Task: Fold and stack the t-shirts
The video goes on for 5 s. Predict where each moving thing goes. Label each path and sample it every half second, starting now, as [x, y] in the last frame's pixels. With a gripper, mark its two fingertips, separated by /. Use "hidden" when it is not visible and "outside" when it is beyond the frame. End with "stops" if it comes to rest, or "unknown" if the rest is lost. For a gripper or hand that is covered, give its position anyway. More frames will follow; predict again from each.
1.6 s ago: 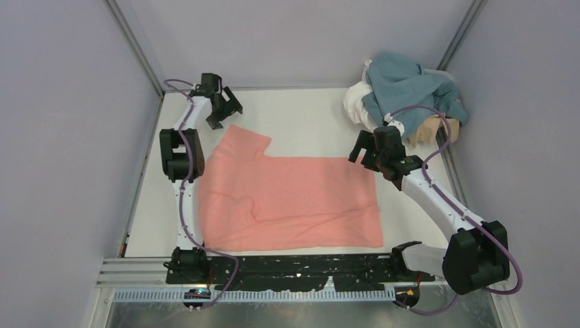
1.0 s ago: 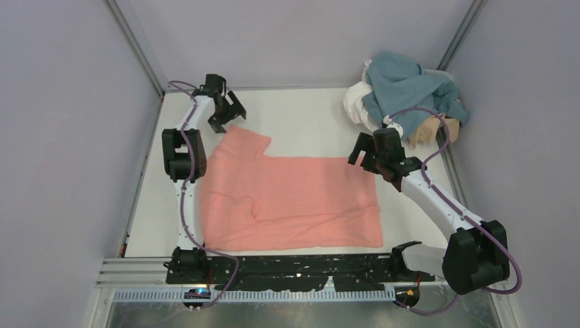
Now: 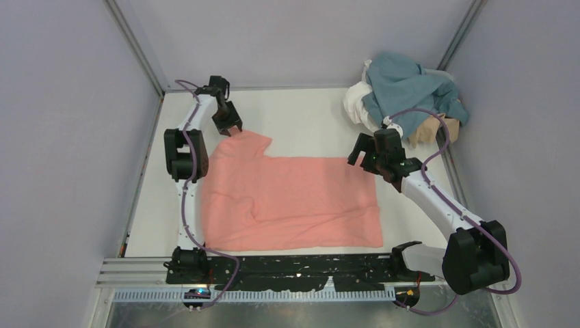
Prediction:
robot's left gripper: [233, 135]/[241, 130] [237, 137]/[246, 133] [239, 139]/[244, 137] [242, 139]/[242, 139] [242, 138]/[242, 138] [242, 138]/[242, 138] [242, 138]/[242, 138] [243, 136]/[243, 136] [241, 141]/[241, 141] [239, 165]/[239, 165] [223, 172]/[223, 172]
robot's right gripper: [350, 158]/[373, 166] [352, 156]/[375, 164] [352, 156]/[374, 164] [353, 156]/[376, 165] [356, 144]/[378, 152] [364, 150]/[376, 154] [365, 156]/[377, 160] [369, 157]/[370, 157] [365, 155]/[366, 155] [364, 162]/[365, 162] [370, 165]/[371, 166]

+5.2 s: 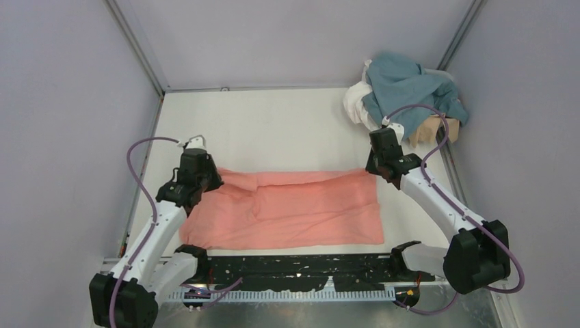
salmon pink t-shirt: [285, 208] [285, 212] [285, 212] [285, 214] [285, 215] [285, 215] [285, 210] [289, 190] [291, 179] [282, 183] [282, 183]
robot's left gripper: [219, 177]/[219, 177] [214, 192]/[214, 192] [214, 206]/[214, 206] [213, 221]/[213, 221] [203, 216]/[221, 198] [237, 204]/[259, 195] [239, 203]/[259, 190] [259, 143]/[278, 131] [283, 126]/[299, 115] [275, 117]/[291, 106] [248, 98]/[266, 88]
robot's right gripper: [372, 166]/[373, 166] [374, 172]/[374, 172] [374, 177]/[374, 177] [373, 192]/[375, 193] [369, 193]/[394, 200] [340, 186]/[363, 188] [332, 195]/[355, 195] [328, 200]/[350, 200] [293, 243]/[309, 235] [281, 245]/[297, 233] [300, 216]/[318, 206]

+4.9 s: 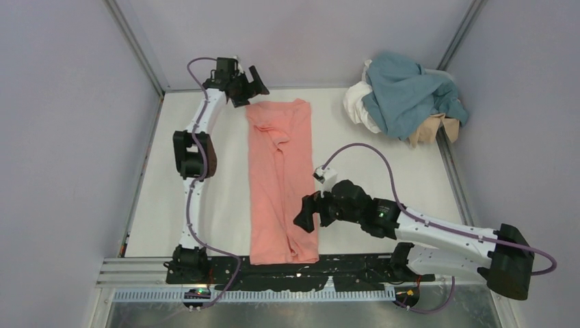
salmon pink t-shirt: [282, 183] [282, 183] [282, 183] [282, 183] [282, 183] [283, 184] [283, 177] [283, 164] [283, 158] stops
robot's left gripper: [253, 101]/[270, 91] [247, 140]/[268, 133] [245, 217]/[267, 213] [247, 255]/[260, 252] [258, 260]/[258, 260] [260, 260]/[260, 260] [266, 248]/[266, 248] [262, 197]/[262, 197] [258, 170]/[258, 170] [258, 163]/[258, 163] [245, 164]/[263, 152]
robot's right gripper: [295, 220]/[312, 209] [308, 217]/[328, 211] [307, 239]/[326, 231] [307, 259]/[320, 252] [310, 258]/[314, 256] [317, 262]/[317, 262] [310, 241]/[311, 241] [305, 192]/[306, 192] [304, 161]/[304, 161] [307, 158]/[308, 159] [299, 150]/[319, 152]

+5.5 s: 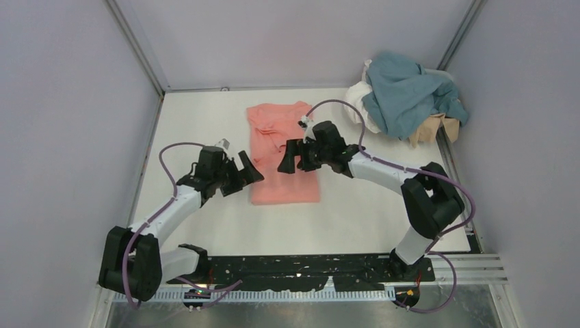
robot's left gripper: [244, 187]/[263, 176] [249, 192]/[268, 183] [252, 196]/[265, 188] [259, 193]/[263, 191] [259, 193]/[262, 191] [259, 193]/[262, 191] [258, 194]/[262, 192] [254, 197]/[262, 193] [260, 201]/[262, 200] [262, 200]/[263, 200] [257, 213]/[257, 213]
robot's right gripper: [280, 168]/[298, 165] [266, 151]/[282, 152] [275, 142]/[292, 140] [276, 133]/[295, 132] [276, 136]/[294, 136] [266, 139]/[284, 138] [236, 145]/[253, 140] [282, 154]/[302, 149] [311, 200]/[332, 196] [312, 198]/[315, 197] [314, 215]/[314, 215]

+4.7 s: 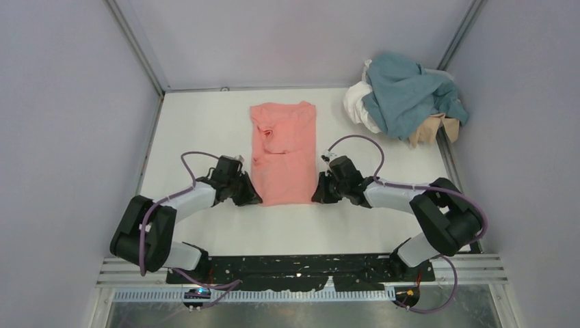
salmon pink t-shirt: [284, 153] [288, 168] [292, 177] [293, 173] [293, 169] stops
robot's left gripper: [261, 201]/[261, 201] [254, 212]/[254, 212] [257, 187]/[258, 187] [261, 159]/[262, 158] [265, 144]/[266, 143] [260, 140]/[274, 133] [271, 136]/[288, 127] [273, 167]/[290, 157] [267, 156]/[285, 148] [281, 179]/[297, 172] [275, 181]/[291, 174]
robot's right gripper: [313, 200]/[313, 200] [318, 228]/[319, 228] [324, 201]/[325, 201] [327, 167]/[327, 167] [325, 147]/[325, 147] [321, 138]/[330, 142] [307, 127]/[322, 134] [303, 137]/[317, 146] [312, 127]/[329, 132] [293, 166]/[305, 175] [313, 169]/[324, 179]

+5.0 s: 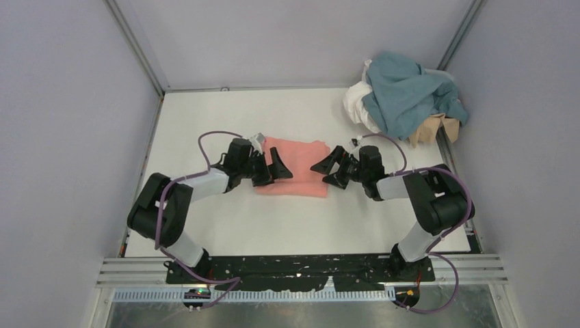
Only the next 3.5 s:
salmon pink t-shirt: [293, 167] [293, 167] [294, 167] [286, 161] [234, 138] [203, 126] [199, 125] [198, 126]
robot's left gripper: [275, 180]/[292, 174] [255, 162]/[275, 155] [264, 164]/[272, 161] [265, 155]/[265, 155] [209, 127]/[209, 127] [178, 118]/[178, 118] [168, 117]/[188, 113] [184, 114]/[206, 106]
robot's right gripper: [313, 169]/[324, 179] [323, 159]/[339, 164] [327, 166]/[345, 171] [332, 165]/[350, 171] [338, 168]/[357, 174] [340, 168]/[360, 174] [341, 170]/[361, 175] [350, 164]/[372, 169]

